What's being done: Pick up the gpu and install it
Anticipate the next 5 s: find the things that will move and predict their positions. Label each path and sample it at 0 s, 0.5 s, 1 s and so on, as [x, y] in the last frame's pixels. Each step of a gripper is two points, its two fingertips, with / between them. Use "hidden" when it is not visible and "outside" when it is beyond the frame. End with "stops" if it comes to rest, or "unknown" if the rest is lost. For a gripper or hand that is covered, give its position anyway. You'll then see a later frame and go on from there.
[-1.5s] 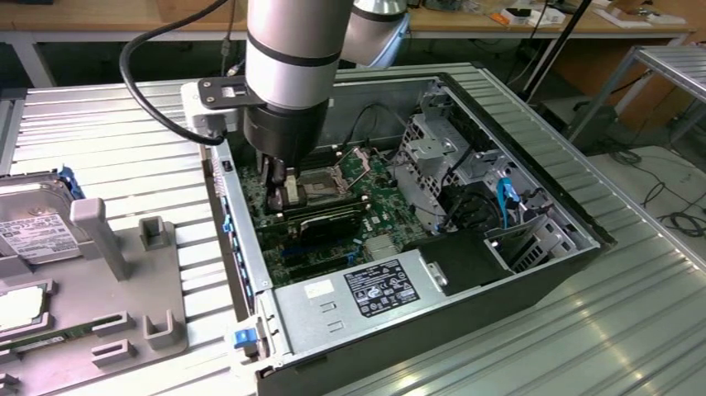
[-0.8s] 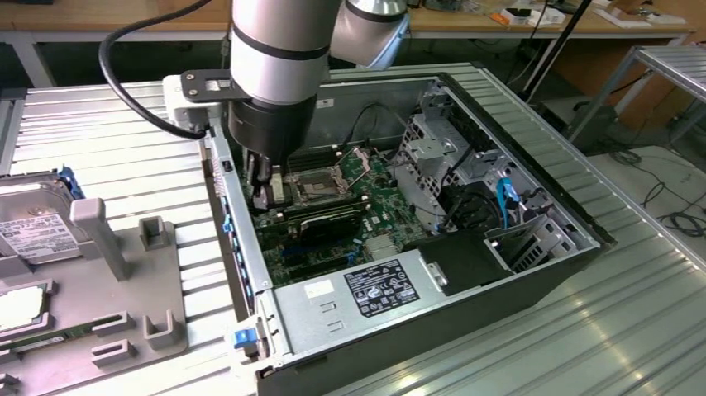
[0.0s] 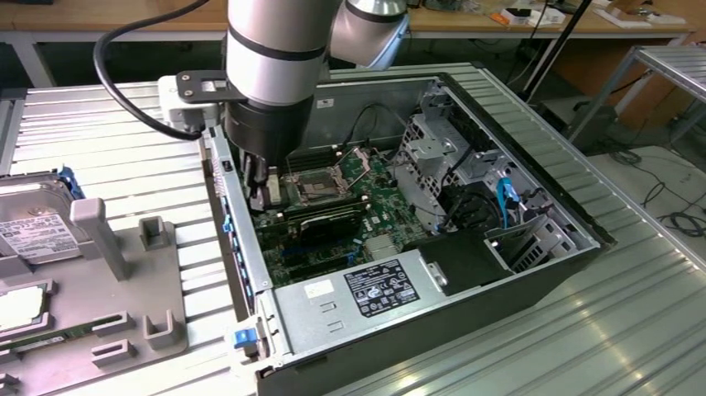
gripper: [255, 209]/[255, 209] [254, 210]/[254, 211] [254, 211]/[254, 212] [253, 212]/[253, 213] [253, 213]/[253, 214] [251, 217]/[251, 217] stops

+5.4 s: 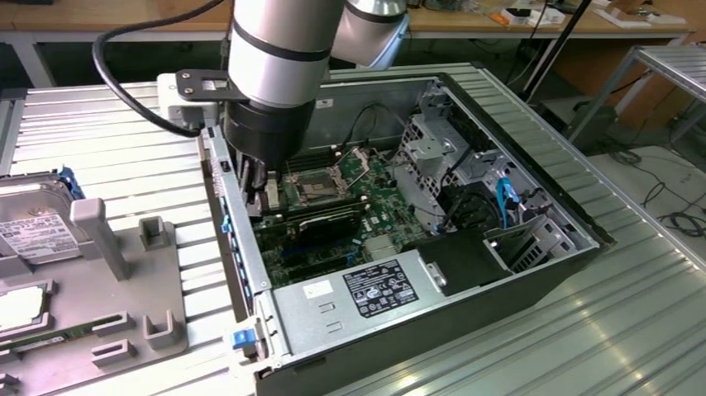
gripper: [246, 217]/[246, 218] [247, 214]/[247, 215] [256, 214]/[256, 214] [265, 212]/[265, 212] [262, 212]/[263, 213] [262, 213]/[262, 213] [262, 216]/[262, 216] [262, 214]/[262, 215] [256, 214]/[256, 215] [252, 214]/[252, 214] [249, 214]/[249, 214]

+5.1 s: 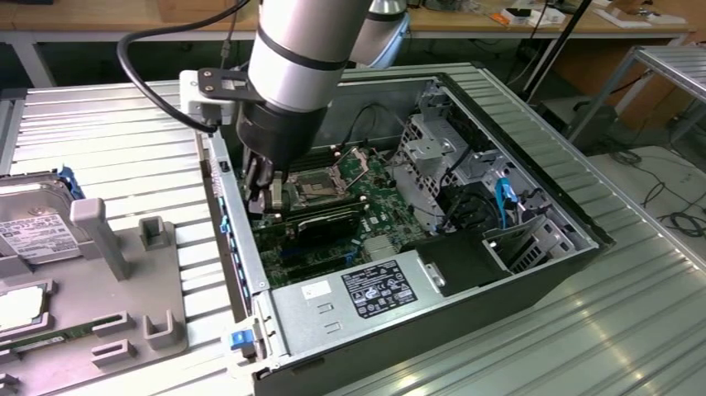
gripper: [250, 214]/[250, 215] [251, 216]/[251, 216] [252, 217]/[253, 217] [253, 218]/[253, 219] [256, 221]/[256, 221] [258, 218]/[258, 219] [276, 214]/[276, 215] [286, 215]/[286, 215] [298, 214]/[298, 214] [301, 214]/[301, 215] [304, 214]/[304, 215]

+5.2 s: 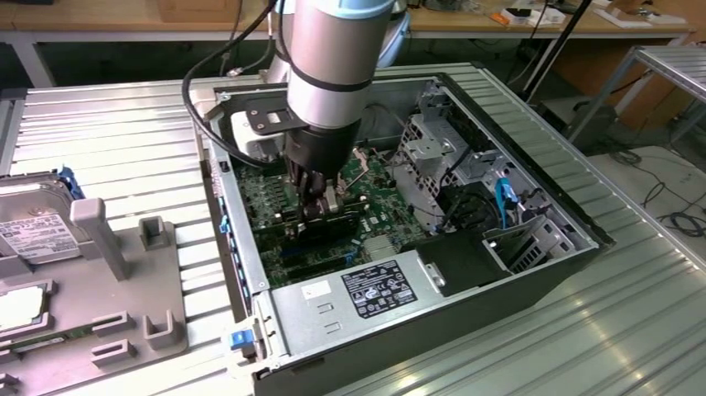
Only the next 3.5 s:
gripper: [305, 215]/[305, 215] [305, 219]/[305, 220] [301, 222]/[302, 222] [301, 222]/[301, 222] [300, 222]/[300, 222] [298, 207]/[298, 207] [304, 203]/[304, 203] [326, 198]/[326, 198]

